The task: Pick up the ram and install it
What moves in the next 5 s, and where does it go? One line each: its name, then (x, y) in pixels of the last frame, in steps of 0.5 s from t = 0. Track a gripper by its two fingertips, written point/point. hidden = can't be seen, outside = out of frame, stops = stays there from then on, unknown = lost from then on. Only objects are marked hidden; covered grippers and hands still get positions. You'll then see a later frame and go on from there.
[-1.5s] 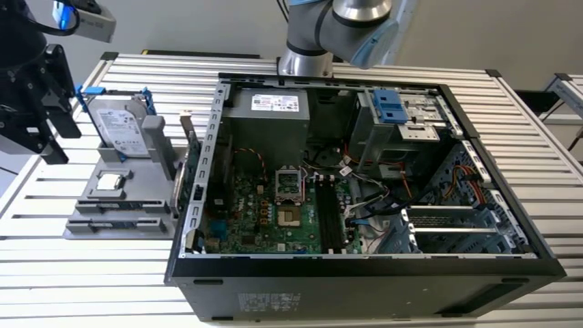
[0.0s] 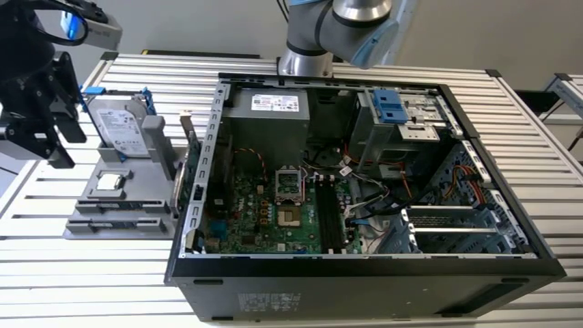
gripper: (80, 122)/(54, 175) (82, 124)/(56, 176) (82, 124)/(57, 177) (83, 126)/(59, 179) (85, 129)/(61, 182) (87, 132)/(63, 184) (90, 134)/(67, 186) (93, 136)/(70, 188) (95, 138)/(74, 190) (97, 140)/(75, 192) (98, 143)/(77, 194)

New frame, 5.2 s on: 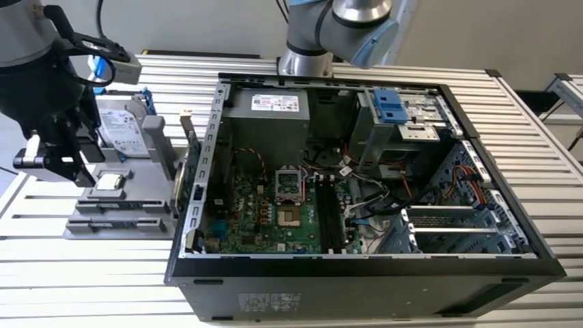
gripper: (99, 143)/(78, 194) (100, 145)/(80, 196) (101, 148)/(81, 198) (102, 150)/(83, 200) (103, 152)/(84, 202) (104, 153)/(84, 203) (104, 154)/(85, 204) (105, 156)/(86, 206) (107, 158)/(88, 208) (108, 161)/(89, 210) (109, 163)/(91, 212)

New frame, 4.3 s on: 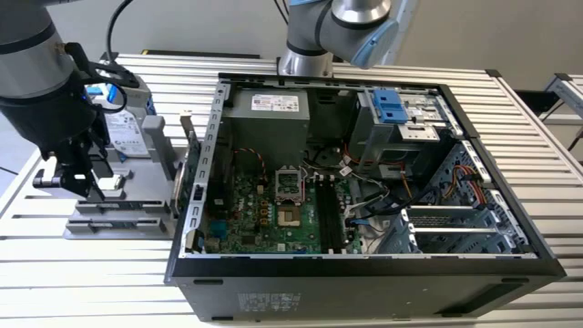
gripper: (107, 160)/(89, 209) (108, 162)/(90, 211) (109, 164)/(91, 213) (110, 166)/(92, 215) (110, 168)/(92, 217) (110, 170)/(93, 219) (110, 172)/(93, 221) (110, 174)/(93, 222) (111, 176)/(94, 224) (112, 178)/(96, 226) (114, 180)/(97, 228)

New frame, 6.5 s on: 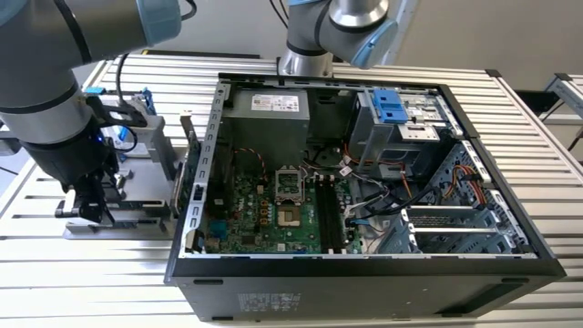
gripper: (115, 185)/(100, 233) (116, 187)/(101, 234) (116, 189)/(101, 236) (116, 190)/(102, 237) (117, 192)/(102, 239) (117, 193)/(103, 240) (117, 194)/(103, 241) stops

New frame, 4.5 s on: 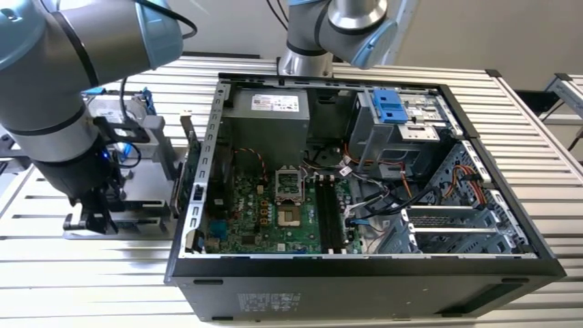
gripper: (119, 196)/(104, 243) (119, 197)/(105, 244) (119, 198)/(105, 245) (119, 198)/(105, 245) (119, 198)/(105, 245) (120, 197)/(106, 244) (120, 197)/(106, 243) (120, 196)/(106, 243) (120, 196)/(106, 243) (120, 196)/(106, 243) (117, 219)/(115, 225)

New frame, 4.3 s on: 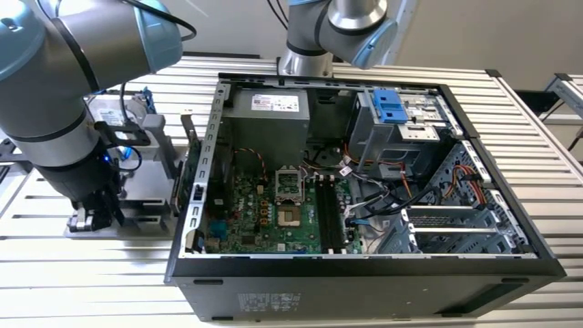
RAM stick: (115, 221) (115, 221) (115, 220) (115, 220) (116, 220) (115, 218) (114, 217) (113, 216) (112, 214) (110, 212) (108, 210)
gripper: (120, 196)/(106, 243) (120, 196)/(106, 243) (116, 222)/(116, 222) (116, 222)/(116, 222) (116, 222)/(116, 222) (116, 221)/(116, 221) (114, 219)/(114, 219) (113, 217)/(113, 217) (112, 216)/(112, 216) stops

